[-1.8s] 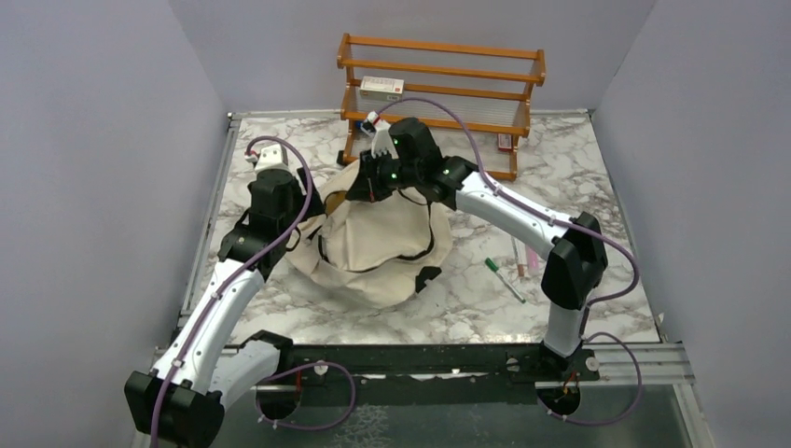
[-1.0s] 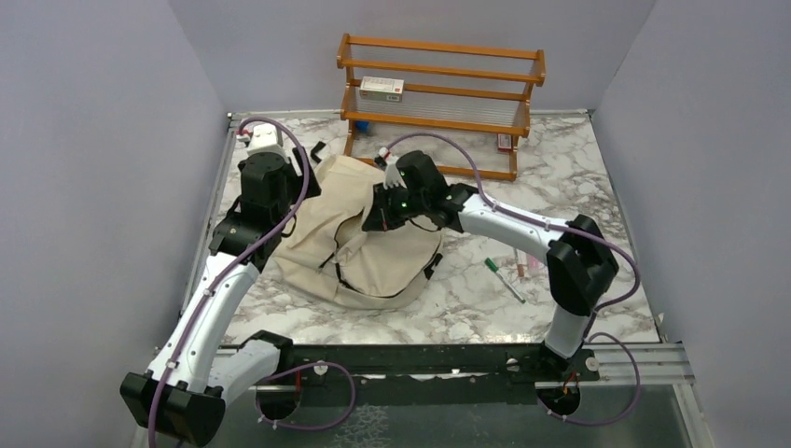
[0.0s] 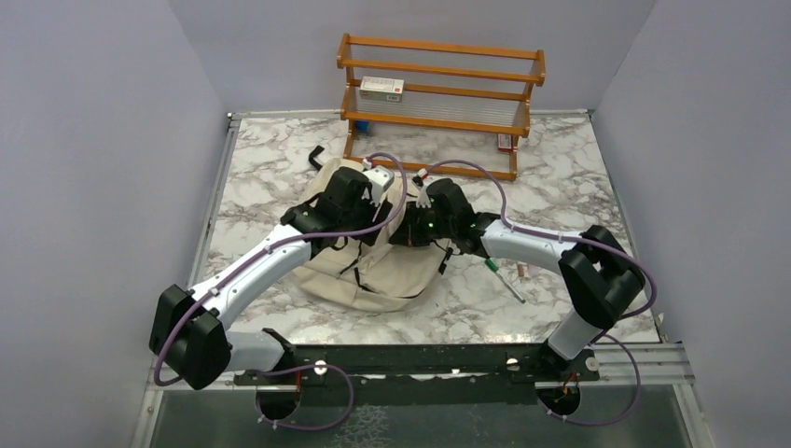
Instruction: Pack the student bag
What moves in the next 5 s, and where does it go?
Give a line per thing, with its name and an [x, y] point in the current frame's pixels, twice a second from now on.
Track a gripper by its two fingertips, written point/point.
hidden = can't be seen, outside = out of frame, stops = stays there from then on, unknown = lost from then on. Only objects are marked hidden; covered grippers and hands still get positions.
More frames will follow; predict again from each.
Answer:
black highlighter with green cap: hidden hidden hidden hidden hidden [439, 191] [439, 191] [439, 191] [440, 190] [453, 193] [463, 192]
robot's left gripper: [357, 217]/[378, 229] [358, 224]/[374, 236] [363, 225]/[364, 226] [353, 208]/[353, 208] [345, 209]/[345, 209] [344, 217]/[344, 217] [342, 221]/[342, 221] [343, 223]/[343, 223] [345, 224]/[345, 224] [349, 220]/[349, 220] [352, 219]/[352, 219]
robot's right gripper: [391, 240]/[391, 240] [394, 240]/[394, 240] [394, 240]/[394, 240] [395, 239]/[395, 239] [399, 235]/[403, 234] [436, 182]/[446, 181] [437, 175]/[449, 171] [427, 184]/[442, 173] [431, 193]/[439, 186] [445, 197]/[451, 193] [467, 192]/[476, 190]

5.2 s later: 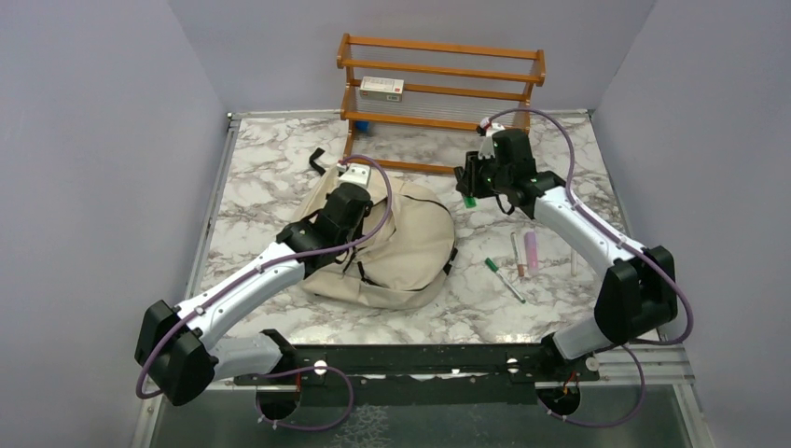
black highlighter with green cap: [465, 191] [425, 214] [392, 227] [376, 222] [365, 230] stops
white marker with green cap: [504, 280] [504, 280] [504, 280] [504, 280] [504, 280] [504, 280] [504, 280] [504, 280] [501, 281] [489, 279] [463, 251]
robot's right gripper: [457, 187]/[465, 186] [407, 229]/[413, 227] [380, 224]/[386, 223] [363, 220]/[369, 219] [357, 225]/[364, 224] [385, 207]/[396, 204] [463, 231]/[484, 228] [481, 266]/[504, 265] [481, 268]/[500, 267] [487, 268]/[490, 268] [475, 247]/[475, 247]

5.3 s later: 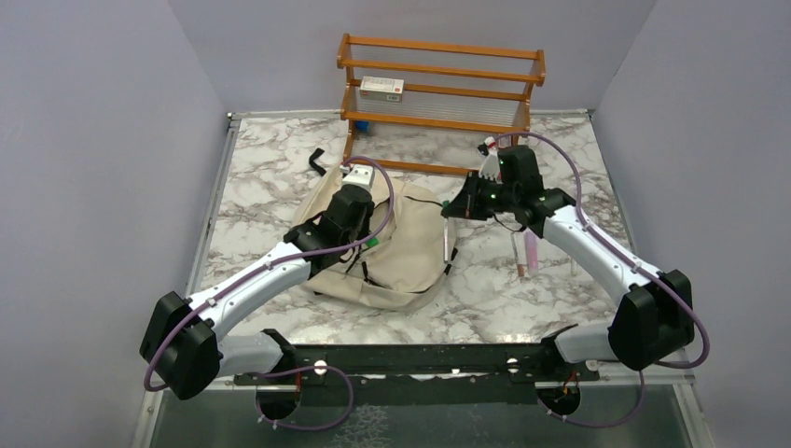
white marker with green cap: [445, 231] [415, 228] [391, 217] hidden hidden hidden hidden hidden hidden hidden hidden
white pen with orange cap: [517, 255] [517, 255] [517, 255] [517, 255] [517, 255] [517, 255] [517, 255] [517, 255] [514, 254] [508, 251] [483, 241]
robot's right gripper: [444, 214]/[444, 214] [423, 206]/[423, 206] [402, 197]/[402, 197] [388, 218]/[388, 218] [361, 218]/[369, 225] [386, 211]/[396, 216] [492, 203]/[509, 213] [503, 232]/[523, 238] [504, 244]/[520, 248] [508, 245]/[511, 246] [489, 217]/[490, 218]

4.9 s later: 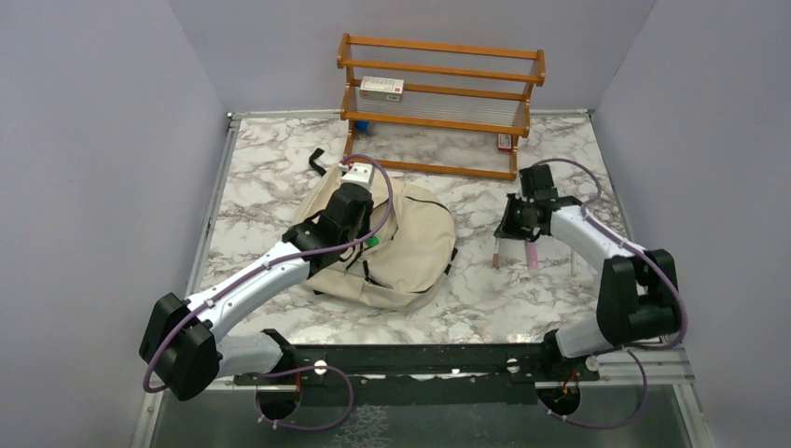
white pen with orange cap: [498, 245] [441, 229] [401, 224] [384, 223] hidden hidden hidden hidden hidden hidden hidden
robot's right gripper: [498, 234]/[499, 235] [443, 206]/[444, 207] [402, 208]/[403, 210] [394, 215]/[395, 216] [374, 222]/[375, 223] [362, 218]/[370, 224] [405, 208]/[418, 212] [511, 209]/[535, 225] [521, 233]/[546, 248] [519, 245]/[540, 256] [520, 248]/[531, 254]

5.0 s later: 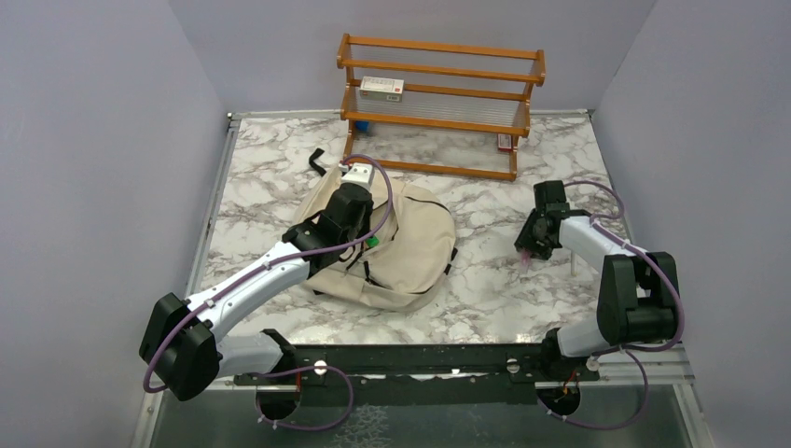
pink highlighter: [525, 251] [524, 248] [512, 244] [457, 230] [410, 225] [388, 232] [382, 231] [374, 228] hidden hidden hidden
robot's right gripper: [520, 248]/[531, 254] [519, 248]/[528, 253] [519, 246]/[526, 249] [468, 220]/[473, 222] [397, 232]/[401, 233] [383, 234]/[388, 235] [377, 231]/[382, 232] [365, 220]/[369, 222] [362, 219]/[366, 222] [367, 221]/[375, 226] [389, 214]/[401, 215]

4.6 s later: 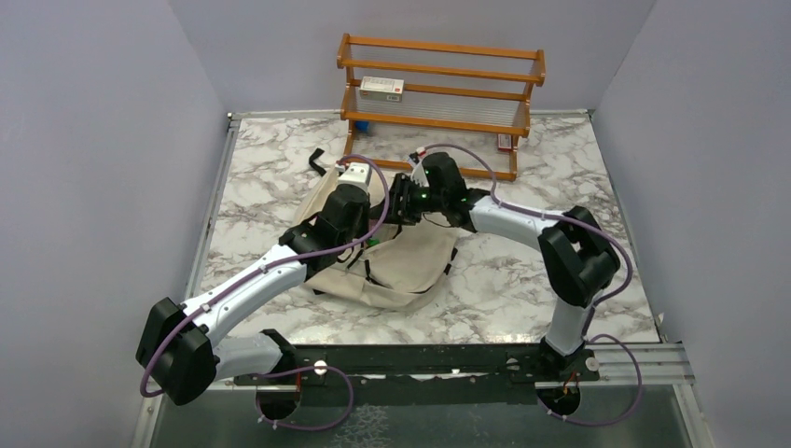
robot's left gripper: [365, 214]/[365, 214] [365, 218]/[365, 218] [369, 225]/[369, 225] [379, 238]/[379, 238] [375, 234]/[384, 236] [377, 234]/[380, 234] [377, 243]/[380, 244] [341, 225]/[346, 224] [320, 221]/[324, 220] stops
robot's right gripper: [370, 217]/[379, 221] [393, 219]/[405, 221] [396, 231]/[399, 231] [395, 226]/[395, 226] [395, 218]/[400, 218] [401, 222]/[406, 222] [403, 225]/[412, 224] [399, 232]/[408, 227] [363, 261]/[367, 242] [361, 291]/[356, 277] [355, 286]/[348, 272]

